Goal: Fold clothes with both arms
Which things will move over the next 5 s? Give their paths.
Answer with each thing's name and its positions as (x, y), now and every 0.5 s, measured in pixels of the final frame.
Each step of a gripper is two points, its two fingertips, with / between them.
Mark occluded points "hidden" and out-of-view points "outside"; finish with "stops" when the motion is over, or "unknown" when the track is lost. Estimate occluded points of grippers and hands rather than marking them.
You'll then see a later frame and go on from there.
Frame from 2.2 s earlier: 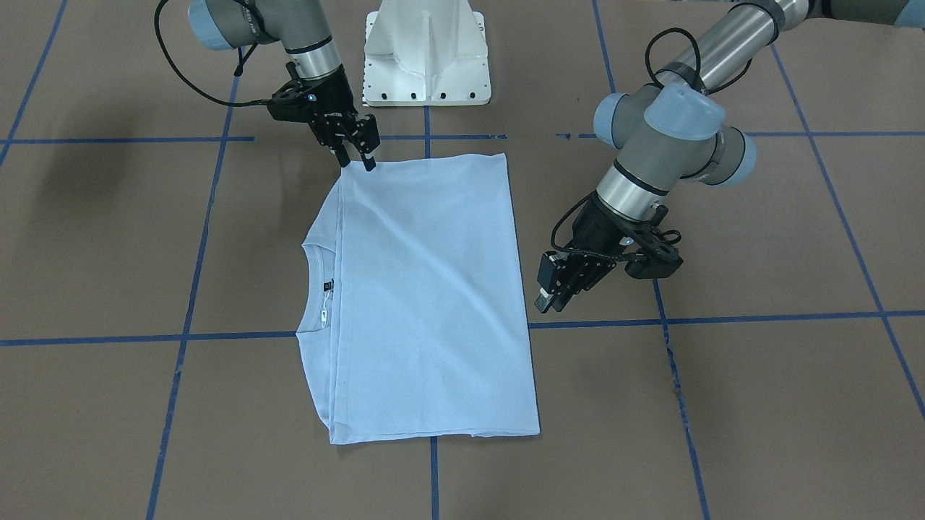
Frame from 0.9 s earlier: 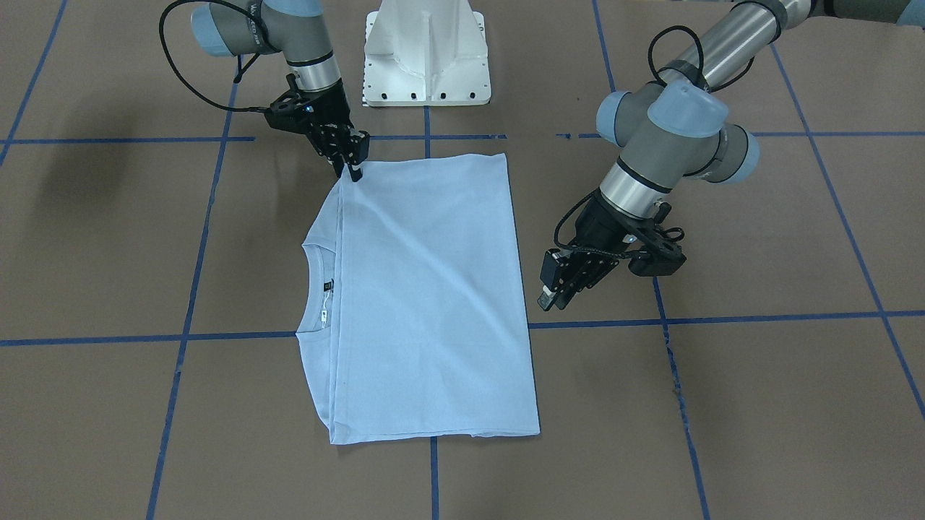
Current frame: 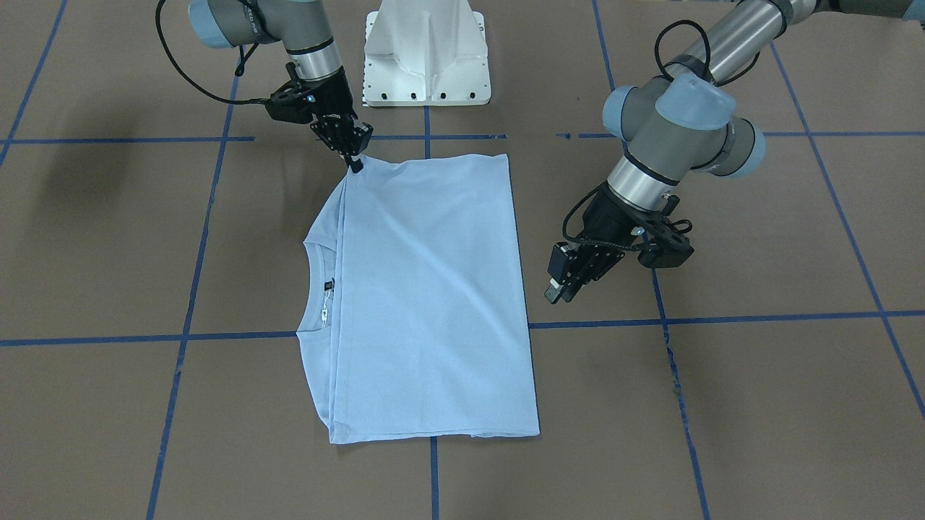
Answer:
light blue T-shirt: (422, 300) (422, 300) (422, 299) (422, 299) (422, 299) (421, 297) (420, 293) (419, 287) (413, 233) (413, 241) (413, 250)
robot's left gripper: (562, 300)/(548, 301) (534, 215)/(521, 217) (508, 163)/(493, 168) (507, 156)/(492, 161) (504, 155)/(489, 161) (505, 159)/(491, 164) (493, 161)/(492, 161) (491, 140)/(490, 140) (477, 78)/(477, 78) (477, 92)/(477, 92) (494, 156)/(493, 156)
robot's right gripper: (358, 173)/(357, 172) (353, 169)/(352, 169) (353, 168)/(351, 167) (353, 168)/(351, 167) (352, 168)/(351, 168) (352, 168)/(351, 168) (352, 168)/(350, 168) (354, 157)/(353, 157) (347, 97)/(345, 97) (343, 108)/(342, 108) (349, 179)/(347, 179)

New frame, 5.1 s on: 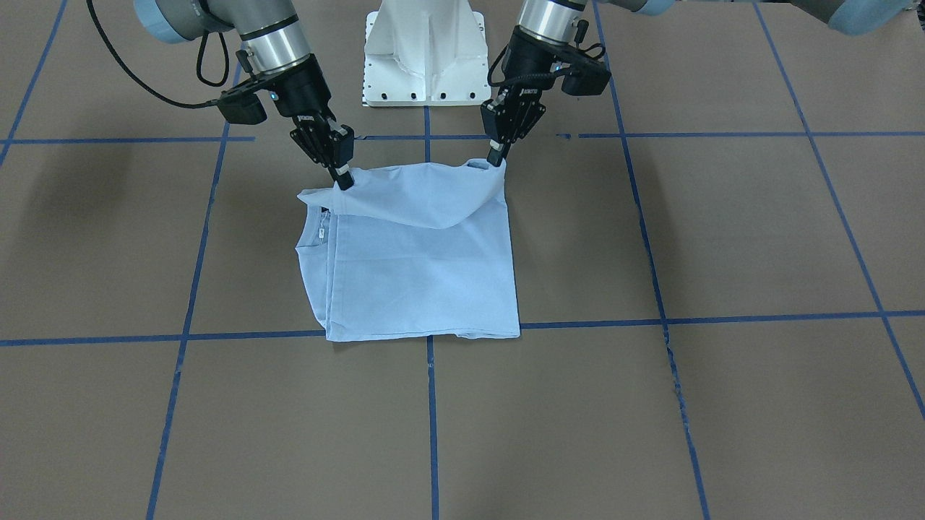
light blue T-shirt: (413, 251) (414, 265) (414, 278) (415, 286) stops
robot's left gripper: (494, 165)/(494, 166) (504, 231)/(504, 231) (534, 340)/(531, 341) (582, 355)/(563, 358) (737, 299)/(714, 294) outside outside outside outside outside outside
robot's right gripper: (348, 188)/(347, 187) (347, 240)/(345, 239) (345, 333)/(337, 329) (292, 377)/(249, 363) (101, 365)/(49, 359) outside outside outside outside outside outside

